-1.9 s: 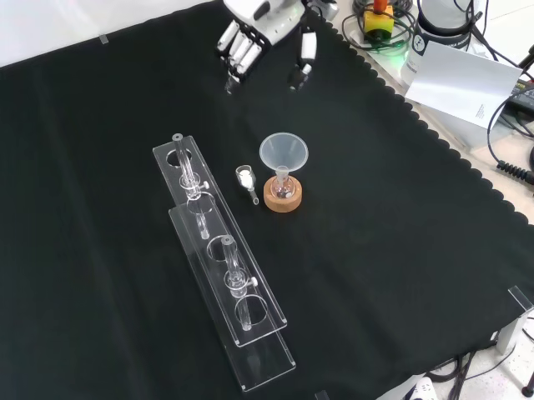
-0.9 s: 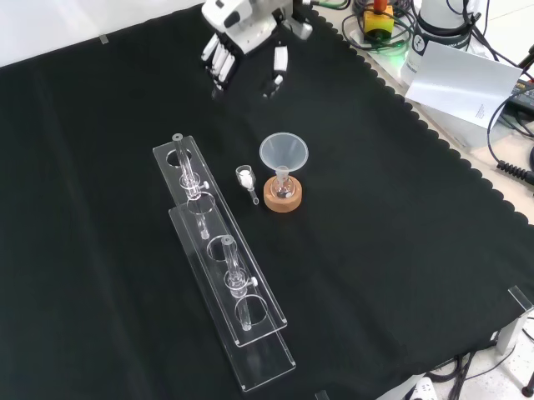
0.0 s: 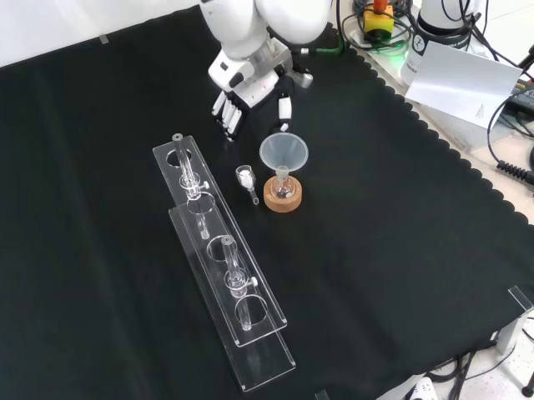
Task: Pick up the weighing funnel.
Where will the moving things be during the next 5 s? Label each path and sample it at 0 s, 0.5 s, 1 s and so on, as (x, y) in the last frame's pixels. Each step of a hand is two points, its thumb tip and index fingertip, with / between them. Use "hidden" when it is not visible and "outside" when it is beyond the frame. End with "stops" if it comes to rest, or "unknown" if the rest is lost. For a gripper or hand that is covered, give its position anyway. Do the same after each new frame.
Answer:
white five-fingered robot hand: (273, 141)/(228, 146) (269, 157)/(221, 162) (264, 164)/(216, 165) (267, 171)/(220, 173) (266, 173)/(220, 177) (265, 175)/(219, 177) (263, 176)/(219, 177) (262, 177)/(219, 178) (262, 177)/(221, 179) (260, 177)/(227, 180) (260, 177)/(231, 177)

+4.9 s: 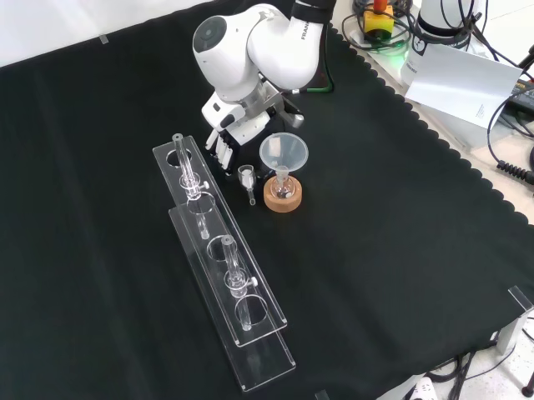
small glass weighing funnel: (248, 182) (247, 179) (245, 174) (244, 173) (240, 173) (241, 172) (241, 172) (241, 172) (240, 173) (240, 170) (237, 157)
white five-fingered robot hand: (259, 177)/(231, 178) (260, 173)/(231, 173) (257, 168)/(229, 168) (256, 166)/(228, 166) (253, 168)/(224, 169) (253, 169)/(223, 171) (254, 170)/(223, 173) (254, 171)/(224, 174) (253, 172)/(224, 175) (252, 170)/(225, 174) (250, 158)/(222, 162)

